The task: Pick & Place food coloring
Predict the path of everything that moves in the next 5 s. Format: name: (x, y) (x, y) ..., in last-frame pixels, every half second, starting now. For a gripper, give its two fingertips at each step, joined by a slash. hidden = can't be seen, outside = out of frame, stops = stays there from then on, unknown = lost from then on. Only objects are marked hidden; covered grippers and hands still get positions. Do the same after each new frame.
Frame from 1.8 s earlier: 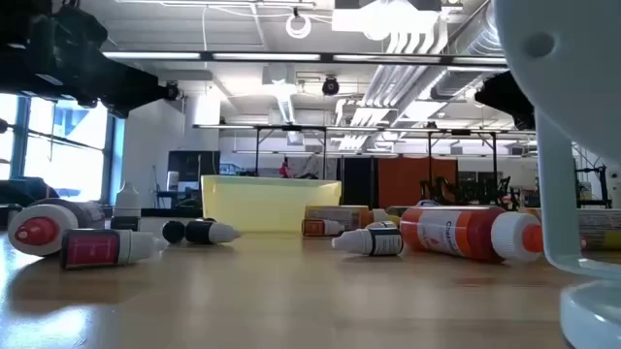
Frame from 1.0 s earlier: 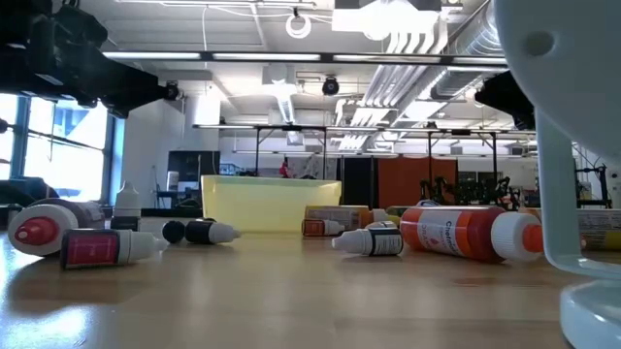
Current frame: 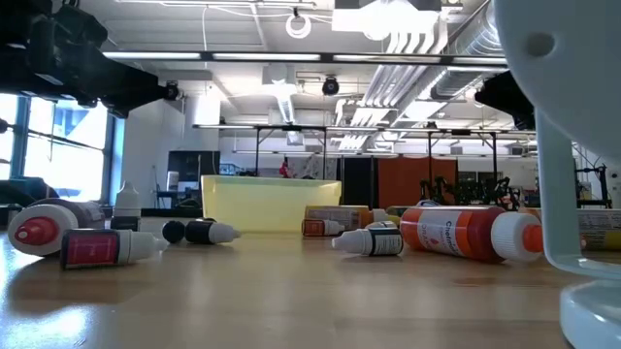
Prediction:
green food coloring bottle: (421, 214) (421, 214) (421, 214) (421, 214) (421, 214) (421, 214) (421, 214) (420, 214) (415, 213) (402, 196) (355, 138)
robot's left gripper: (168, 97)/(157, 87) (168, 97)/(157, 87) (168, 93)/(158, 82) (169, 100)/(166, 86) (148, 93)/(126, 67) (152, 91)/(134, 64) (158, 93)/(142, 67) (154, 90)/(137, 63) (154, 90)/(137, 62) (156, 91)/(140, 64) (161, 95)/(149, 70)
robot's right gripper: (485, 88)/(477, 97) (485, 88)/(477, 97) (485, 88)/(477, 97) (485, 71)/(477, 80) (480, 102)/(472, 109) (458, 152)/(453, 153) (455, 201)/(450, 200) (449, 212)/(441, 210) (447, 234)/(439, 230) (427, 208)/(422, 207) (369, 104)/(365, 101)

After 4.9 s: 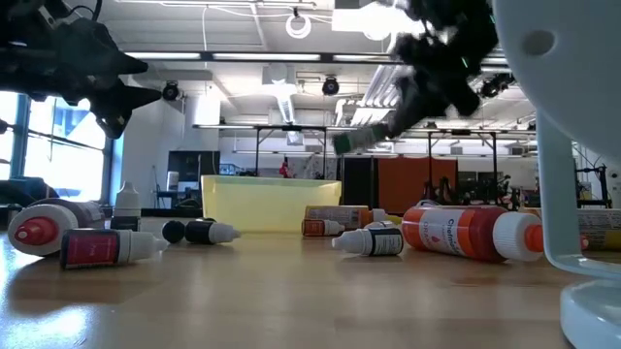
yellow plastic bin: (271, 204) (271, 204) (277, 204) (286, 204) stops
green food coloring bottle: (366, 137) (313, 141) (309, 160) (316, 183) (312, 188) stops
amber bottle with yellow tip: (347, 218) (347, 218) (347, 218) (347, 218) (347, 218) (347, 218) (347, 218) (347, 218) (345, 218) (343, 218) (343, 201)
robot's right gripper: (386, 134)/(382, 130) (335, 122)/(326, 117) (345, 169)/(333, 164) (340, 167)/(326, 163) (338, 151)/(321, 143) (352, 98)/(341, 87) (371, 143)/(366, 140) (375, 208)/(370, 206) (371, 221)/(368, 219) (371, 222)/(368, 220) (369, 236)/(366, 232)

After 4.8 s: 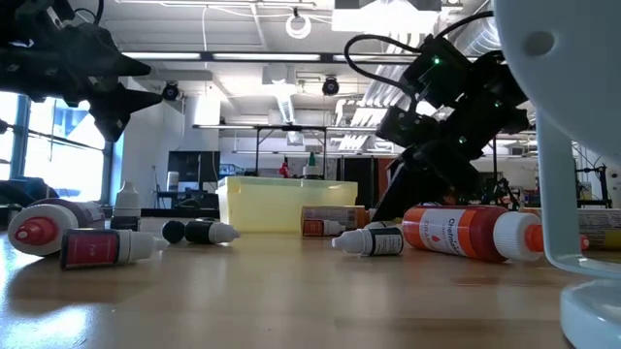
amber bottle with yellow tip: (343, 218) (342, 176) (341, 134) (336, 141) (328, 181) (337, 189) (321, 190) stops
robot's left gripper: (161, 98)/(150, 72) (161, 97)/(150, 71) (161, 98)/(150, 72) (162, 98)/(151, 72) (161, 98)/(151, 73) (161, 98)/(150, 72) (161, 98)/(150, 73) (153, 88)/(133, 61) (151, 24)/outside (203, 13)/outside (185, 21)/outside
robot's right gripper: (372, 225)/(369, 222) (363, 231)/(361, 228) (377, 168)/(373, 166) (357, 131)/(348, 125) (352, 162)/(339, 157) (354, 164)/(338, 161) (346, 156)/(328, 149) (359, 107)/(345, 95) (363, 43)/(359, 39) (391, 45)/(386, 44) (408, 75)/(408, 76)

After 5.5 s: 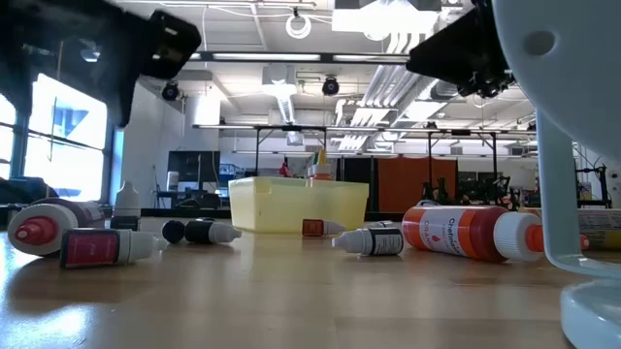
large red food coloring bottle: (55, 226) (55, 226) (39, 225) (47, 202) (150, 93) (216, 40) hidden (278, 36) (304, 118) (342, 153) (342, 169)
small dark-labelled dropper bottle: (126, 214) (126, 214) (126, 214) (135, 215) (182, 217) (201, 218) stops
small black dropper bottle: (212, 232) (212, 232) (212, 232) (213, 232) (222, 232) stops
robot's left gripper: (121, 129)/(29, 119) (80, 220)/outside (70, 250)/outside (69, 248)/(20, 258) (187, 114)/(165, 116) (288, 13)/(288, 22) outside outside (320, 92)/(326, 90) (353, 123)/(361, 121) (349, 145)/(358, 143)
robot's right gripper: (408, 53)/(406, 62) (406, 37)/(403, 48) (407, 38)/(403, 48) (407, 38)/(403, 48) (407, 38)/(403, 48) (407, 36)/(403, 47) (408, 45)/(404, 56) (407, 53)/(403, 62) stops

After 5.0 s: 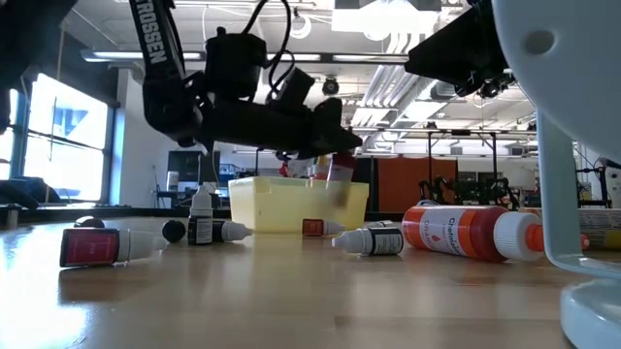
large red food coloring bottle: (342, 169) (341, 183) (339, 186) (336, 187) (330, 189) (327, 190) stops
robot's left gripper: (349, 145)/(358, 143) (348, 159)/(357, 158) (347, 162)/(356, 161) (349, 162)/(361, 161) (362, 113)/(376, 110) (312, 56)/(321, 52) (284, 150)/(284, 150) (300, 193)/(300, 193) (303, 207)/(303, 207) (312, 200)/(312, 200) (292, 206)/(292, 206)
robot's right gripper: (408, 54)/(404, 64) (407, 62)/(405, 70) (408, 66)/(405, 74) (408, 66)/(405, 73) (408, 66)/(405, 73) (408, 67)/(405, 75) (401, 105)/(401, 105) (397, 174)/(397, 174) (369, 197)/(369, 197) (356, 197)/(356, 197) (360, 203)/(360, 203)

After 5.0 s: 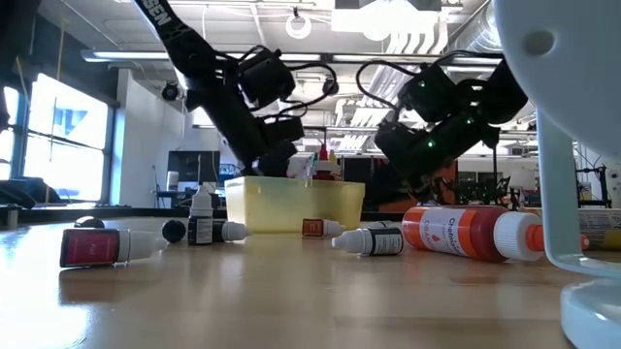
large yellow-labelled bottle: (583, 229) (583, 229) (583, 229) (583, 229) (583, 229) (583, 229) (583, 229) (583, 229) (583, 229) (573, 228) (557, 228)
robot's left gripper: (292, 206)/(292, 206) (306, 190)/(306, 190) (296, 199)/(296, 199) (299, 197)/(299, 197) (316, 207)/(316, 207) (298, 171)/(298, 171) (242, 69)/(242, 69) (223, 35)/(223, 34) (259, 51)/(250, 43) stops
robot's right gripper: (360, 203)/(360, 203) (356, 204)/(356, 204) (355, 203)/(355, 203) (352, 198)/(352, 198) (350, 196)/(350, 196) (350, 178)/(350, 178) (387, 84)/(387, 84) (413, 25)/(413, 25) (465, 131)/(454, 134) (547, 204)/(525, 204) (541, 242)/(522, 236)

